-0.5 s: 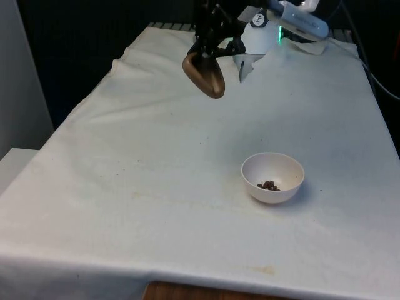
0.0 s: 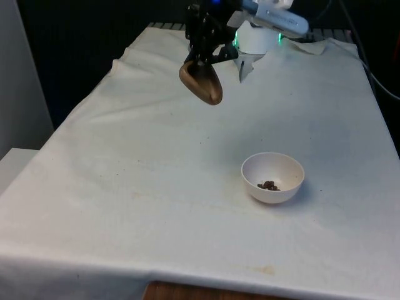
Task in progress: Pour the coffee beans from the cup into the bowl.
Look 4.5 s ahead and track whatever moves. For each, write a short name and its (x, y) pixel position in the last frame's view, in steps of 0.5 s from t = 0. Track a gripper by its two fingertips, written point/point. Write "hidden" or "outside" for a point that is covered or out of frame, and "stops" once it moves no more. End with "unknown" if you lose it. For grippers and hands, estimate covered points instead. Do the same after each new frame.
brown wooden cup: (201, 82) (193, 94) (185, 107) (183, 113) (180, 127) (181, 137) (182, 145) (176, 154) (172, 155) (169, 155)
black robot gripper: (189, 69)/(196, 74) (180, 83)/(188, 88) (171, 97)/(180, 102) (167, 104)/(176, 109) (163, 119)/(171, 124) (163, 131)/(171, 135) (165, 140)/(172, 144) (158, 149)/(166, 153) (154, 147)/(169, 154) (146, 137)/(177, 153)

